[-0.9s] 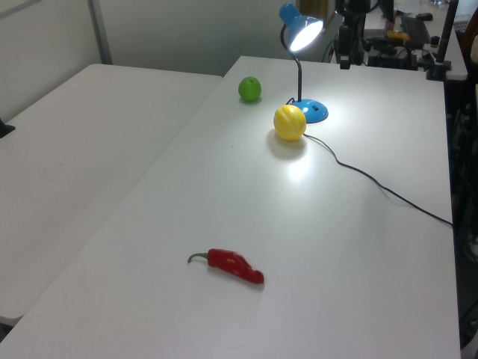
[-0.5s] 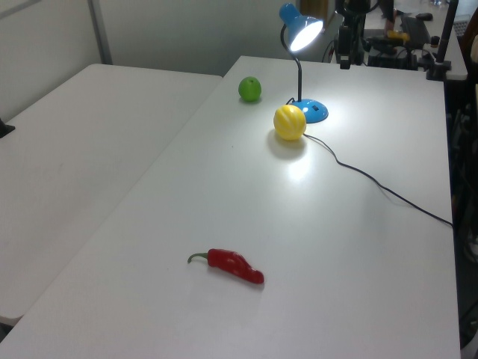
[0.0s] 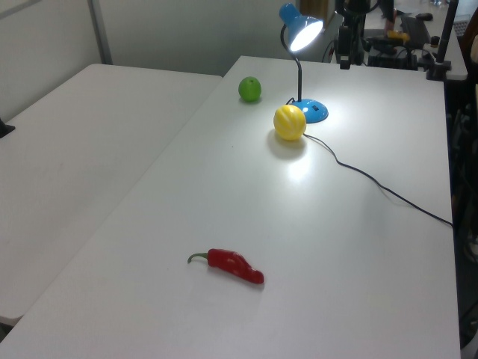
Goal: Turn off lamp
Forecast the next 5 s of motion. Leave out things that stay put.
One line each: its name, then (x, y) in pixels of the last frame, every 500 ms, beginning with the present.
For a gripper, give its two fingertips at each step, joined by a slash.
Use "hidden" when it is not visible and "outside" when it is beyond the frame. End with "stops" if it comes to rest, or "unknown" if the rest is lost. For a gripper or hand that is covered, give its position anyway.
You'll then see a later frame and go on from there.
gripper: (353, 52)/(345, 69) (353, 53)/(345, 69) (349, 65)/(348, 67) (349, 66)/(349, 66) (342, 69)/(342, 69) (340, 92)/(340, 92) (335, 107)/(334, 107) (324, 111)/(323, 111) (317, 107)/(317, 108) stops

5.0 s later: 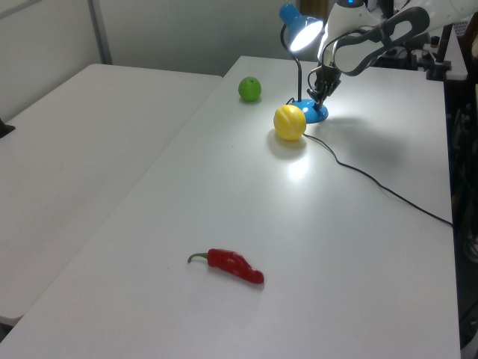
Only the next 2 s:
gripper: (318, 108)/(317, 108) (323, 115)/(323, 115) (327, 114)/(327, 114) (324, 97)/(324, 97) (339, 81)/(339, 81)

